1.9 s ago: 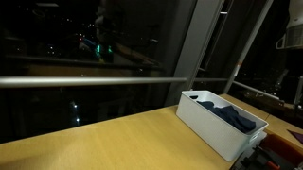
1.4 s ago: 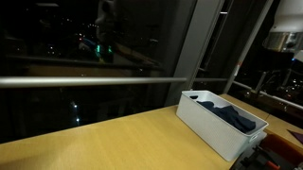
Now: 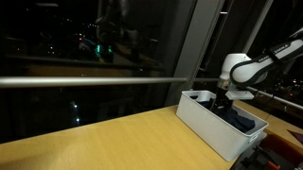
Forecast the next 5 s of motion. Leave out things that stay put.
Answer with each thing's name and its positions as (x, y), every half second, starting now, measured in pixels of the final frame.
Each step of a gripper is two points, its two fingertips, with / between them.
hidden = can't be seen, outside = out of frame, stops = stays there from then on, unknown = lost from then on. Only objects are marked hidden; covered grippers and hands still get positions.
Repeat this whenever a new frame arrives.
navy blue cloth: (226, 117) (226, 115) (225, 113) (226, 109) (238, 66) (235, 39) (212, 34) (168, 38) (162, 56) (165, 87) (167, 121)
purple and white checkered cloth: hidden hidden hidden hidden (223, 104) (222, 97) (215, 106) (167, 113) (162, 116) (157, 136) (152, 149)
gripper: (224, 114)/(211, 116) (215, 126)/(208, 126) (218, 128)/(217, 128) (228, 109)/(228, 109) (242, 66)/(242, 66) (256, 12)/(256, 12) outside (198, 3)/(198, 3) (177, 43)/(177, 43) (172, 80)/(172, 80) (189, 95)/(183, 97)

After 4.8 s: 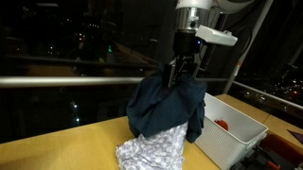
navy blue cloth: (167, 106) (168, 143) (168, 150) stops
purple and white checkered cloth: (154, 148) (148, 151) stops
red plush radish with green leaves: (221, 127) (221, 127) (221, 127) (221, 127) (221, 127) (221, 128) (221, 128) (221, 129) (221, 130) (226, 121) (226, 98)
gripper: (180, 92)/(177, 92) (208, 90)/(197, 94) (229, 90)/(215, 93) (229, 105)/(217, 108) (226, 124)/(215, 128) (228, 124)/(217, 130) (229, 120)/(218, 125) (229, 125)/(221, 129) (224, 131)/(222, 131) (226, 116)/(225, 117) (232, 85)/(231, 85)

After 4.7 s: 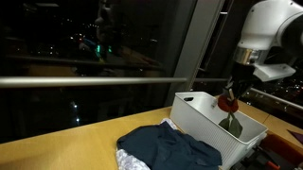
red plush radish with green leaves: (230, 116) (218, 89) (195, 109) (187, 142) (189, 138) stops
white towel: hidden hidden hidden hidden hidden hidden hidden hidden hidden (227, 129) (238, 106)
gripper: (231, 104)/(230, 105) (222, 71)/(220, 72) (201, 84)/(198, 85) (211, 102)/(201, 105) (224, 97)/(211, 99) (218, 109)/(205, 110) (216, 123)/(204, 125) (214, 135)/(203, 136) (212, 133)/(206, 133) (224, 118)/(221, 118) (238, 88)/(235, 88)

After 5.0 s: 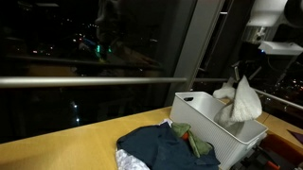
navy blue cloth: (167, 151) (167, 151) (167, 151) (167, 151) (167, 151) (167, 151) (167, 151) (167, 152) (170, 153) (177, 150) (185, 142)
purple and white checkered cloth: (147, 152) (147, 152) (147, 152) (147, 152) (147, 152) (147, 152) (147, 152) (147, 153) (150, 155) (154, 155) (159, 155)
red plush radish with green leaves: (189, 138) (189, 138) (189, 139) (189, 139) (189, 139) (189, 139) (189, 139) (191, 141) (194, 144) (197, 146) hidden
white towel: (238, 106) (240, 77) (214, 100) (186, 127) (165, 146) (165, 146) (165, 146) (167, 151) (171, 155) (184, 146) (207, 125)
gripper: (238, 88)/(235, 88) (243, 48)/(239, 48) (228, 28)/(224, 29) (201, 54)/(192, 55) (203, 69)/(183, 68) (198, 96)/(180, 102) (183, 112)/(166, 119) (172, 135)/(157, 143) (173, 146)/(162, 153) (181, 143)/(178, 145) (204, 124)/(201, 125)

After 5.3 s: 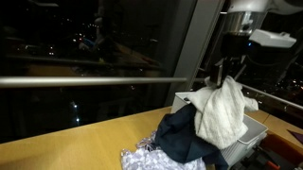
navy blue cloth: (190, 137) (219, 91) (265, 59) (257, 68) (241, 85) (227, 106) (224, 132) stops
red plush radish with green leaves: hidden (195, 129) (178, 127) (176, 127) stops
white towel: (222, 111) (260, 53) (289, 14) (278, 29) (262, 51) (242, 83) (223, 127) stops
gripper: (222, 91)/(219, 92) (262, 37)/(258, 37) outside (292, 2)/(288, 2) (254, 41)/(251, 41) (251, 59)/(247, 58) (255, 59)/(243, 57) (238, 66)/(223, 65) (208, 118)/(192, 129) (190, 141)/(177, 157) (181, 141)/(170, 157)

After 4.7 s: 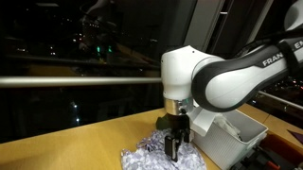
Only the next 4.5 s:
purple and white checkered cloth: (164, 153) (165, 154) (166, 153) (167, 148) (182, 125) (213, 98) (255, 75) (280, 66) (271, 59) (263, 63)
gripper: (186, 142)/(175, 158) (178, 139)/(168, 154) (175, 141)/(170, 147) (175, 128)/(175, 128) (194, 93)/(193, 93) (231, 48)/(231, 48) (292, 11)/(291, 11) outside outside outside

